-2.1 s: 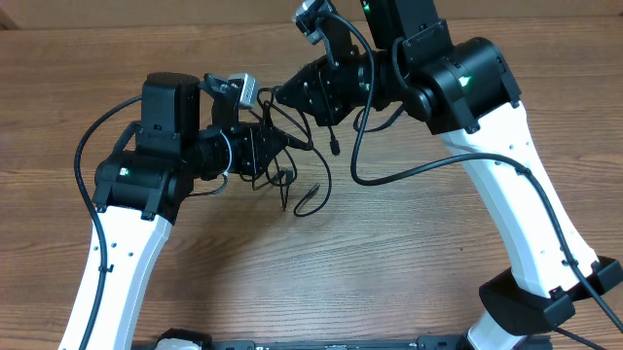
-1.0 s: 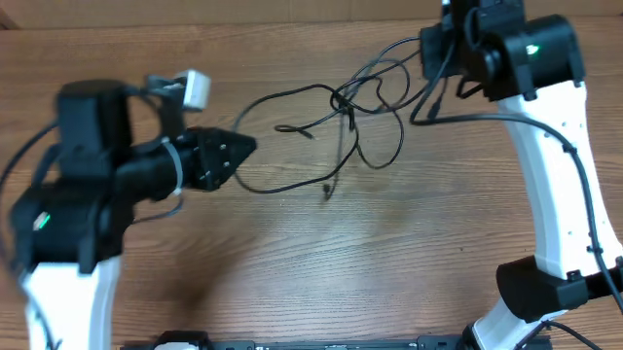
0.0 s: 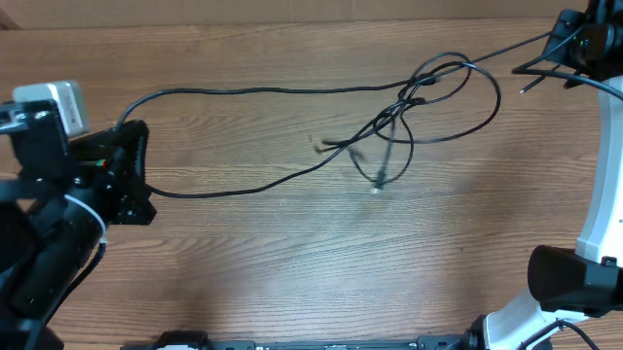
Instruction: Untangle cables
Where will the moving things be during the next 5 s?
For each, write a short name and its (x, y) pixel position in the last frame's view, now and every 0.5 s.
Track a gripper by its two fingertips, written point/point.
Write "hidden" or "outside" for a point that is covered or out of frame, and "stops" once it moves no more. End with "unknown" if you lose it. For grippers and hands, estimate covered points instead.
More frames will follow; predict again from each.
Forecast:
thick black cable: (259, 134) (188, 150) (42, 127) (165, 147) (177, 167) (199, 150) (216, 144) (246, 146) (273, 151) (269, 144) (275, 135)
long black USB cable: (448, 101) (472, 133) (512, 134) (496, 133) (431, 140) (384, 150) (376, 152) stops
thin black USB cable: (394, 131) (405, 153) (468, 160) (478, 159) (443, 170) (429, 169) stops
robot's left gripper: (143, 126)/(143, 126) (89, 123)/(89, 122) (58, 125)/(61, 124) (101, 107)/(101, 107) (155, 93)/(156, 93) (164, 91)/(164, 91) (192, 92)/(192, 92) (244, 74)/(244, 73) (272, 86)/(272, 86) (270, 73)/(270, 73) (268, 50)/(268, 50)
robot's right gripper: (578, 48)/(578, 48) outside (621, 45)/(621, 45) (534, 32)/(534, 32) (387, 51)/(387, 51) (315, 87)/(350, 64) (304, 125)/(317, 75) (303, 135)/(296, 69) (299, 124)/(291, 53) (297, 145)/(280, 76) (279, 158)/(258, 93)

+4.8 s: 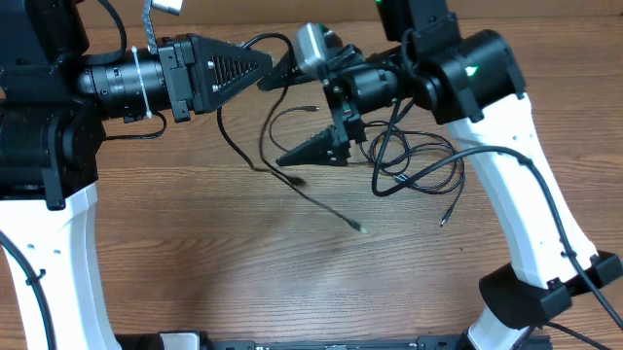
thick black cable: (274, 132) (274, 121) (274, 105) (277, 109) (280, 106) (301, 109) (391, 94) (553, 104) (598, 159) (599, 170) (599, 171)
robot's left gripper: (269, 61)/(269, 61) (260, 27)/(261, 27) outside outside outside outside (252, 11)/outside (263, 38)/(287, 29) (264, 39)/(288, 33) (270, 51)/(293, 46) (271, 68)/(295, 68)
robot's right gripper: (282, 159)/(260, 91) (275, 162)/(253, 96) (271, 149)/(254, 101) (266, 156)/(246, 101) (254, 131)/(253, 131) (268, 113)/(268, 113) (372, 40)/(372, 40) outside outside outside (501, 45)/(544, 55)

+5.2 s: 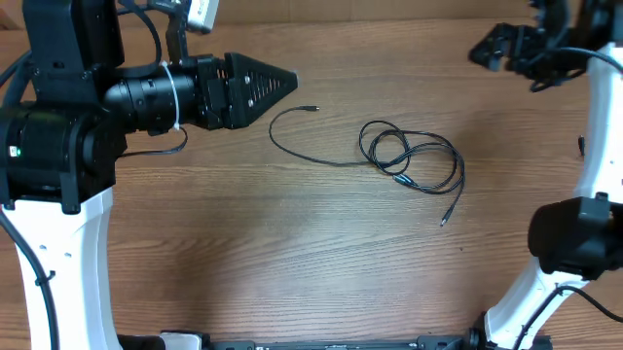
long black USB cable: (376, 152) (376, 152) (376, 152) (376, 152) (376, 152) (376, 152) (376, 152) (369, 141) (354, 114) (335, 91) (321, 110)
thin black USB cable: (427, 168) (427, 168) (427, 168) (427, 168) (427, 168) (427, 168) (428, 167) (415, 158) (382, 140) (353, 116) (332, 122)
robot's left gripper: (270, 81)/(295, 81) (267, 107)/(294, 104) (266, 111)/(294, 108) (266, 113)/(295, 110) (265, 115)/(295, 112) (265, 115)/(296, 112) (265, 113)/(296, 110) (264, 109)/(296, 107) (260, 107)/(294, 107) (238, 109)/(283, 110) (230, 109)/(279, 107)
robot's right gripper: (465, 61)/(507, 69) (392, 103)/(431, 103) (374, 154)/(400, 153) (357, 176)/(382, 169) (348, 169)/(373, 150) (349, 163)/(372, 144) (355, 162)/(365, 154) (360, 157)/(360, 157) (349, 89)/(349, 89) (345, 48)/(345, 48) (337, 15)/(337, 15)

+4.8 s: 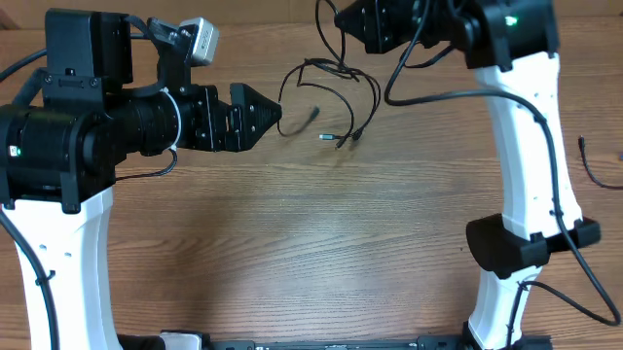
long black USB cable: (324, 78) (317, 157) (319, 169) (319, 173) (319, 173) (319, 173) (319, 173) (315, 149) (309, 112) (306, 82) (309, 78)
thin black USB cable: (336, 100) (326, 156) (324, 164) (323, 167) (323, 167) (323, 167) (323, 167) (317, 153) (307, 132) (301, 113) (302, 108)
robot's left gripper: (232, 112)/(280, 112) (244, 110)/(288, 96) (250, 113)/(293, 98) (252, 109)/(295, 100) (248, 107)/(292, 103) (248, 111)/(292, 107) (248, 111)/(292, 107) (248, 112)/(292, 107) (245, 115)/(290, 112) (233, 117)/(281, 113) (209, 108)/(263, 100)
robot's right gripper: (339, 23)/(339, 23) (340, 20)/(340, 20) (342, 80)/(382, 54) (345, 127)/(380, 107) (350, 202)/(363, 173) (323, 225)/(327, 194) (321, 219)/(322, 213) (313, 187)/(313, 187) (305, 86)/(305, 86) (306, 30)/(306, 30) (306, 16)/(306, 16)

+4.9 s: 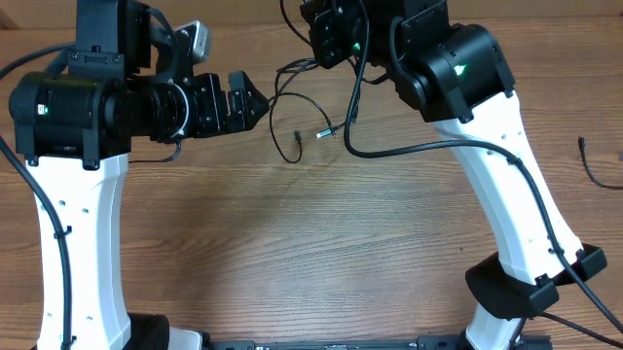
long black USB cable: (311, 78) (299, 78) (323, 92) (320, 82) (335, 79) (296, 122) (307, 134) (307, 124) (293, 117) (284, 117) (290, 120)
thin black USB cable: (306, 107) (287, 114) (307, 126) (301, 120) (301, 119) (285, 143) (290, 149) (291, 139) (281, 138) (271, 142) (274, 145)
robot's left gripper: (215, 117)/(267, 105) (216, 85)/(272, 92) (283, 90)/(286, 91) (275, 98)/(275, 99) (275, 99)/(276, 99) (273, 105)/(273, 105) (268, 104)/(269, 105) (288, 95)/(288, 95) (295, 90)/(295, 90) (279, 94)/(280, 94) (285, 86)/(286, 87)
robot's right gripper: (308, 15)/(308, 15) (306, 14)/(306, 14) (300, 24)/(300, 24) outside outside outside outside (468, 75)/(507, 62) (385, 130)/(402, 89) (369, 117)/(373, 96) (352, 126)/(357, 81)

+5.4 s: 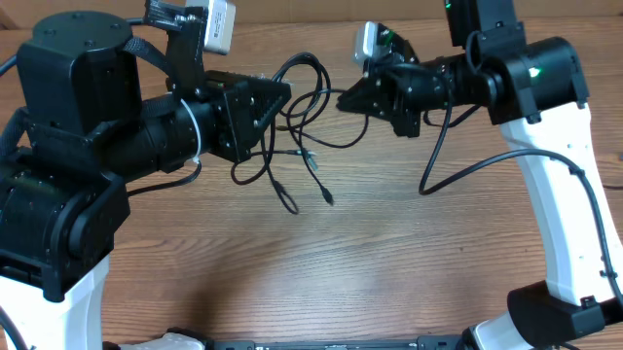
long black USB cable: (304, 124) (351, 104) (363, 110) (375, 117) (394, 164) (404, 144) (400, 155) (394, 152) (397, 152) (403, 142) (408, 133)
thin black USB cable: (281, 146) (315, 135) (321, 132) (326, 128) (343, 196) (352, 162) (349, 177) (340, 172) (344, 171) (332, 172) (320, 173)
robot's left gripper: (287, 92)/(288, 92) (278, 94)/(280, 95) (262, 90)/(264, 90) (276, 83)/(276, 83) (294, 93)/(301, 92) (318, 110)/(326, 108) (307, 114)/(329, 95) (351, 122)/(367, 104) (362, 114)/(363, 113) (329, 118)/(329, 117) (314, 117)/(314, 116)
robot's right gripper: (343, 101)/(343, 101) (424, 19)/(424, 19) outside (397, 37)/(397, 37) (398, 72)/(398, 72) (403, 62)/(403, 62) (395, 70)/(395, 70) (390, 71)/(390, 71) (389, 70)/(389, 70) (409, 15)/(409, 15) outside

